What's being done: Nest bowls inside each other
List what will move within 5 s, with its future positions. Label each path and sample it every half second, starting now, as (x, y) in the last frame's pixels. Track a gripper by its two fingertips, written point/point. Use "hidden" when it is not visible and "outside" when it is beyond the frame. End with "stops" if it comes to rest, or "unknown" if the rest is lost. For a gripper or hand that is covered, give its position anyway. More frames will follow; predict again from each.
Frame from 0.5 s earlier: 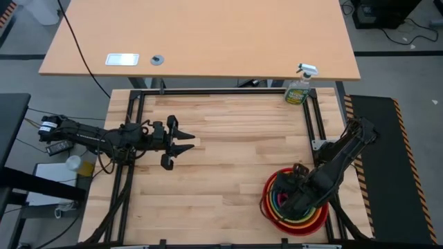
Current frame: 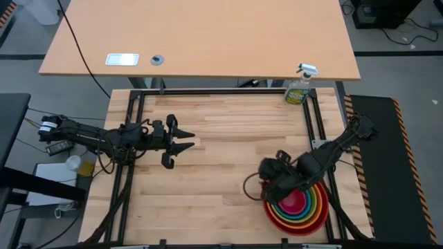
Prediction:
robot's left gripper: (194, 135)/(194, 143) (193, 132)/(193, 140) (191, 131)/(191, 139) (173, 131)/(172, 139) (172, 133)/(171, 141) (172, 138)/(171, 146) (174, 139)/(173, 146) stops
robot's right gripper: (261, 184)/(265, 173) (254, 167)/(258, 156) (247, 132)/(250, 125) (268, 131)/(270, 126) (278, 135)/(280, 130) (276, 142)/(277, 137) (280, 141)/(281, 135) (278, 144)/(279, 139) (279, 144)/(280, 138) (281, 135)/(284, 130) (280, 138)/(282, 133)

